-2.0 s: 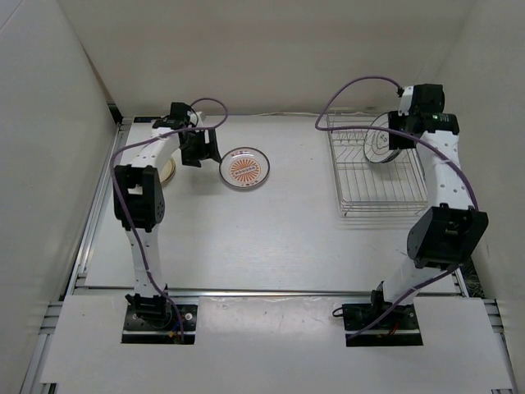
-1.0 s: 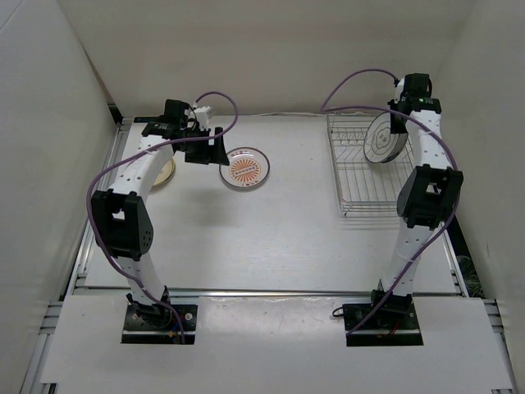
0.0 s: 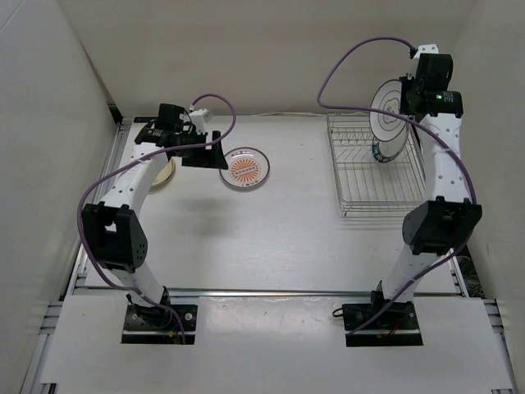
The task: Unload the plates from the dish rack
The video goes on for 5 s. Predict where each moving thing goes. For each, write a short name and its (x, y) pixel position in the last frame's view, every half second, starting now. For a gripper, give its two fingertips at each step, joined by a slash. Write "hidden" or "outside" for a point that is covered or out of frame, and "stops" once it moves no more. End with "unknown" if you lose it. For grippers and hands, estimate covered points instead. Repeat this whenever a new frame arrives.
white plate with thin dark rings: (389, 111) (301, 173) (264, 191) (258, 191) (258, 176) (244, 162) (244, 166) stops
robot's left gripper: (208, 166)/(228, 167) (225, 172)/(240, 171) (233, 179)/(243, 177) (239, 180)/(239, 180) (239, 175)/(239, 175) (219, 156)/(219, 156) (222, 164)/(224, 161) (220, 163)/(231, 160) (212, 157)/(228, 157) (219, 151)/(238, 152) (224, 156)/(241, 160)
robot's right gripper: (411, 106)/(411, 106) (325, 161)/(325, 161) (280, 179)/(280, 179) (277, 175)/(282, 176) (301, 181)/(312, 178) (312, 204)/(324, 200) (311, 200)/(324, 196) (313, 200)/(325, 195) (342, 179)/(361, 171) (387, 133)/(410, 130) (389, 134)/(408, 131)

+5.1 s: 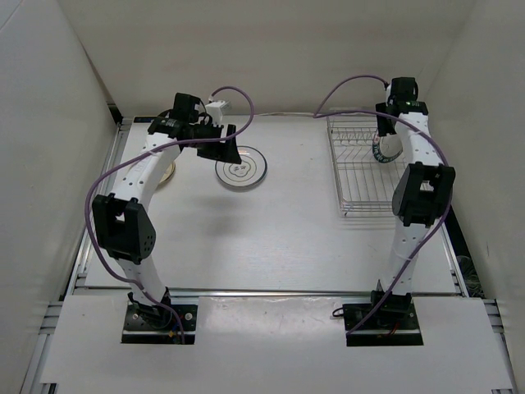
white plate with teal lettered rim: (391, 137) (391, 137) (391, 137) (389, 137) (388, 134) (399, 113) (308, 180) (282, 186) (271, 186) (268, 184) (257, 160)
robot's left gripper: (224, 158)/(241, 161) (224, 158)/(241, 161) (224, 163)/(241, 167) (224, 164)/(241, 167) (224, 167)/(242, 171) (223, 171)/(242, 175) (237, 179)/(249, 181) (246, 194)/(253, 189) (250, 193)/(251, 192) (250, 191)/(250, 191) (241, 171)/(241, 170)
robot's right gripper: (389, 134)/(409, 131) (393, 120)/(414, 119) (396, 122)/(417, 121) (397, 131)/(404, 130) (403, 127)/(403, 127) (426, 100)/(426, 100) (323, 172)/(323, 172) (295, 174)/(295, 174) (283, 176)/(283, 176) (281, 176)/(287, 179) (304, 165)/(314, 163)

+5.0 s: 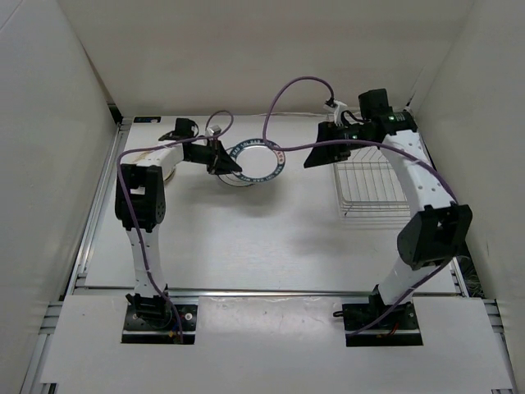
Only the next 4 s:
white plate with teal lettered rim: (257, 160) (240, 154) (239, 159) (235, 163) stops
robot's left gripper: (241, 171)/(241, 170) (227, 164)/(227, 164) (224, 171)/(226, 169) (215, 173)/(224, 165) (207, 175)/(221, 170) (189, 161)/(212, 158) (129, 180)/(156, 174) (119, 207)/(149, 203) unknown
robot's right gripper: (304, 165)/(315, 163) (311, 180)/(323, 179) (311, 180)/(323, 179) (311, 180)/(323, 179) (311, 182)/(322, 181) (335, 180)/(360, 178) (381, 204)/(413, 210) (388, 221)/(420, 230) unknown

